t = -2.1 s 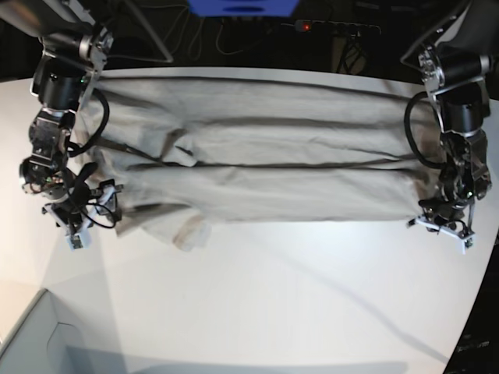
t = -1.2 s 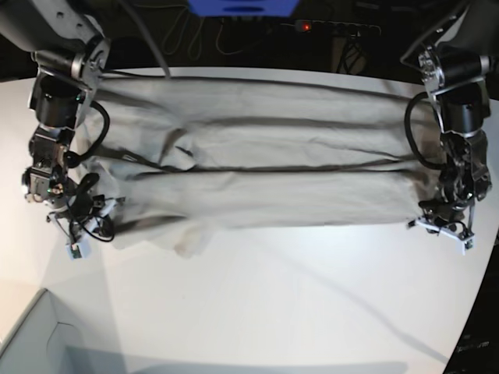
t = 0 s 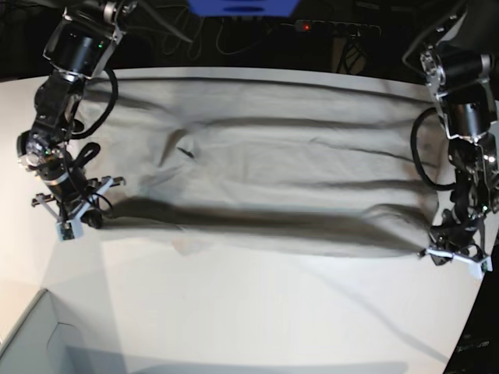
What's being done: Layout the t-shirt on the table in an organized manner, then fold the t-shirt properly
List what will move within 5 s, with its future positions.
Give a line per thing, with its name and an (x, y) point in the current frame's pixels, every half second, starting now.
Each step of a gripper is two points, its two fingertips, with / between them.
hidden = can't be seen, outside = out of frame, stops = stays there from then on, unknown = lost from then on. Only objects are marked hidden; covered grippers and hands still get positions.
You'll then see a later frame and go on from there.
grey t-shirt: (259, 167) (258, 155) (258, 145) (258, 142) stops
robot's left gripper: (440, 261)/(439, 261) (437, 231)/(436, 231) (450, 212)/(449, 212) (449, 196)/(448, 197) (443, 193)/(442, 194) (440, 184)/(439, 184) (435, 174)/(434, 175) (441, 170)/(429, 176) (440, 168)/(429, 175) (446, 161)/(422, 175) (448, 160)/(420, 177)
robot's right gripper: (99, 224)/(98, 225) (98, 195)/(97, 195) (91, 183)/(90, 183) (84, 173)/(83, 173) (94, 149)/(93, 149) (99, 140)/(98, 141) (98, 138)/(97, 139) (67, 130)/(48, 131) (107, 184)/(86, 188) (137, 149)/(118, 154) (140, 139)/(121, 143)

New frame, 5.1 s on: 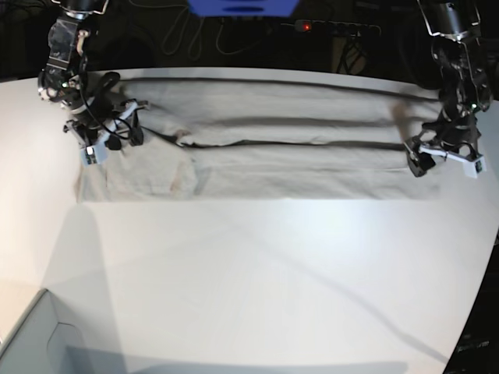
grey t-shirt: (256, 140) (256, 140) (256, 140) (254, 149) (221, 149) (208, 148) (202, 147) (194, 146) stops
robot's left gripper: (448, 155)/(418, 172) (453, 143)/(427, 162) (427, 150)/(423, 153) (437, 189)/(435, 190) (333, 189)/(329, 189) (246, 170)/(243, 169) (220, 171)/(216, 169) (205, 167)/(186, 159) (196, 164)/(160, 143) (175, 153)/(141, 128) (316, 179)/(280, 170)
robot's right gripper: (140, 139)/(121, 143) (140, 139)/(122, 143) (140, 139)/(122, 143) (141, 142)/(122, 146) (144, 142)/(125, 146) (144, 142)/(125, 146) (144, 142)/(125, 146) (125, 170)/(104, 176) (84, 145)/(59, 146) (86, 143)/(61, 144) (95, 137)/(69, 133)

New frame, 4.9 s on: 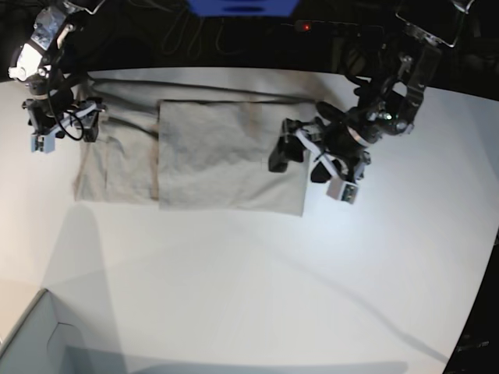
grey t-shirt: (193, 146) (193, 146) (189, 152) (185, 159) (210, 158) (230, 158) (239, 157) (242, 157) (241, 155) stops
robot's left gripper: (308, 178)/(272, 167) (327, 170)/(293, 165) (339, 172)/(305, 170) (339, 169)/(305, 167) (339, 167)/(305, 164) (394, 149)/(361, 151) (397, 146)/(364, 149) (396, 149)/(363, 152) (395, 156)/(362, 160) (423, 153)/(393, 161) (426, 137)/(395, 145)
robot's right gripper: (92, 139)/(66, 136) (103, 146)/(78, 141) (127, 149)/(119, 149) (105, 173)/(101, 173) (209, 172)/(205, 175) (238, 176)/(234, 178) (279, 159)/(260, 175) (194, 194)/(168, 209) (234, 133)/(233, 134) (234, 165)/(233, 166) (258, 194)/(258, 195)

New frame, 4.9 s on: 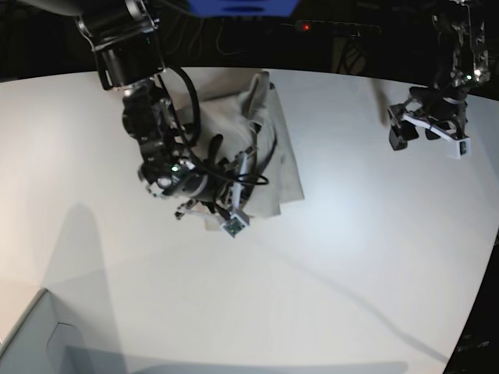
grey t-shirt: (240, 153) (236, 152) (232, 152) (228, 151) (217, 162) (205, 172) (200, 176) (204, 175) (216, 169) (212, 169) (201, 167)
robot's left gripper: (427, 138)/(397, 146) (426, 139)/(396, 147) (427, 151)/(396, 159) (426, 147)/(395, 155) (426, 149)/(395, 158) (426, 148)/(395, 156) (406, 144)/(375, 153) (354, 157)/(322, 163) (283, 171)/(250, 176) (253, 182)/(249, 182) (198, 189)/(196, 185)
robot's right gripper: (242, 194)/(241, 194) (259, 192)/(258, 193) (207, 184)/(206, 185) (157, 190)/(156, 190) (203, 188)/(201, 189) (167, 194)/(166, 195) (143, 231)/(142, 231) (139, 187)/(138, 187) (145, 157)/(144, 158) (102, 155)/(101, 156) (63, 140)/(62, 140)

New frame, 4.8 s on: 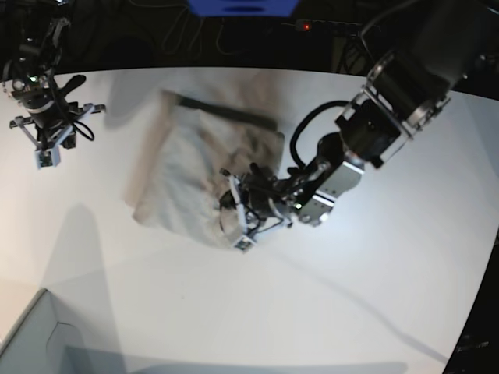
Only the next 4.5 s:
grey t-shirt: (207, 169) (192, 163) (181, 158) (172, 143) (176, 138) (179, 136) stops
robot's left gripper: (234, 199)/(230, 197) (192, 210)/(191, 205) (185, 202)/(185, 198) (165, 181)/(166, 177) (145, 206)/(158, 165) (202, 292)/(188, 250) (374, 290)/(338, 274) (424, 221)/(384, 208) (449, 64)/(437, 64) outside
robot's right gripper: (73, 145)/(72, 146) (53, 128)/(52, 128) (57, 106)/(56, 106) (62, 104)/(61, 104) (63, 106)/(62, 106) (72, 125)/(71, 125) (114, 110)/(113, 110) (87, 78)/(86, 78) (79, 16)/(78, 15) outside

